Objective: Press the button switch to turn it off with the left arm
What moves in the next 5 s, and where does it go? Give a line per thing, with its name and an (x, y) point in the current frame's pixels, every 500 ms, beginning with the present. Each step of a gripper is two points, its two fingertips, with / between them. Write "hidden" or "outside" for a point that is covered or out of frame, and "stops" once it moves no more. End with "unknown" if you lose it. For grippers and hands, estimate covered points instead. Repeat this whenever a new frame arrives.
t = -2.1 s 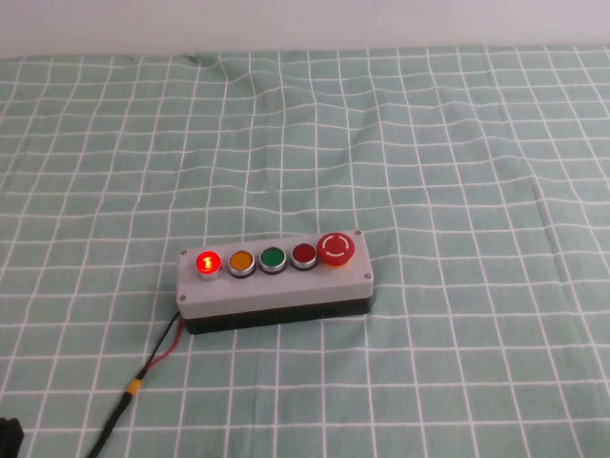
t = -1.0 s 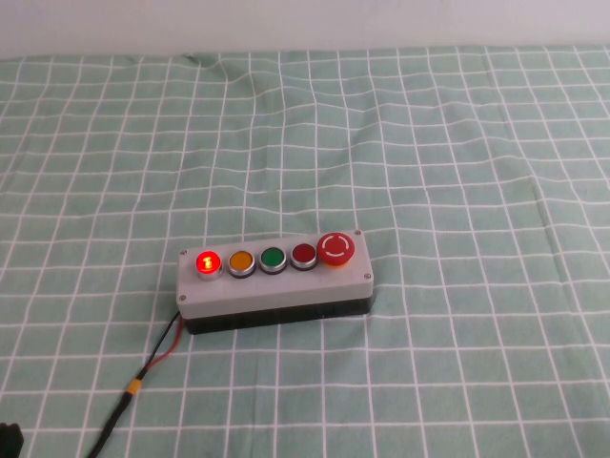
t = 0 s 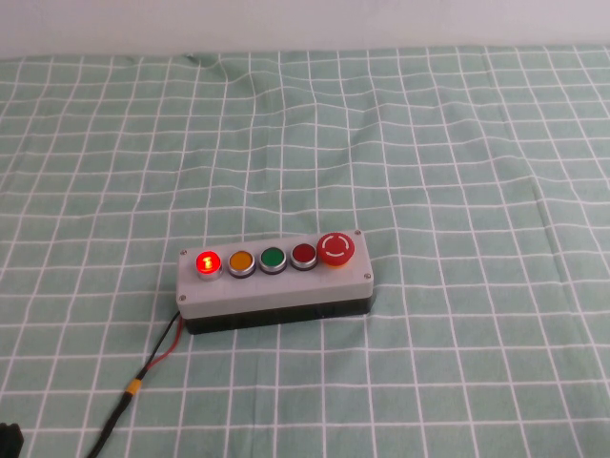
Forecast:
robot's left gripper: (11, 436)/(11, 436) (5, 420)/(5, 420) outside outside outside outside (13, 234)/(13, 234) (155, 242)/(155, 242) (200, 252)/(200, 252) (206, 251)/(206, 251) (200, 244)/(200, 244)

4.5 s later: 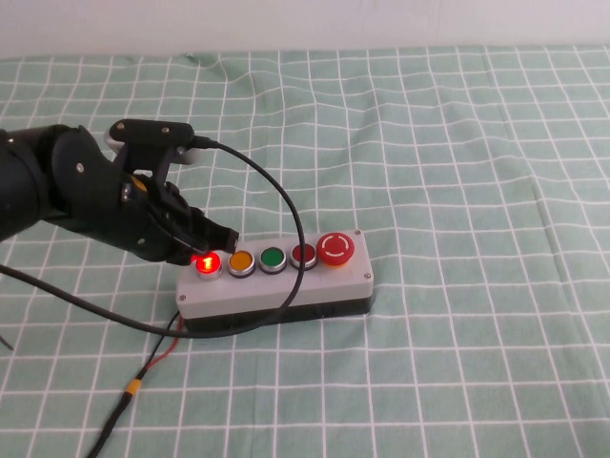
robot's left gripper: (206, 251)/(206, 251) (200, 244)/(200, 244) (186, 210)/(186, 210) (207, 249)/(207, 249) (207, 261)/(207, 261) (191, 225)/(191, 225) (114, 221)/(114, 221) (33, 370)/(33, 370) (24, 346)/(24, 346) (48, 390)/(48, 390) (43, 441)/(43, 441)

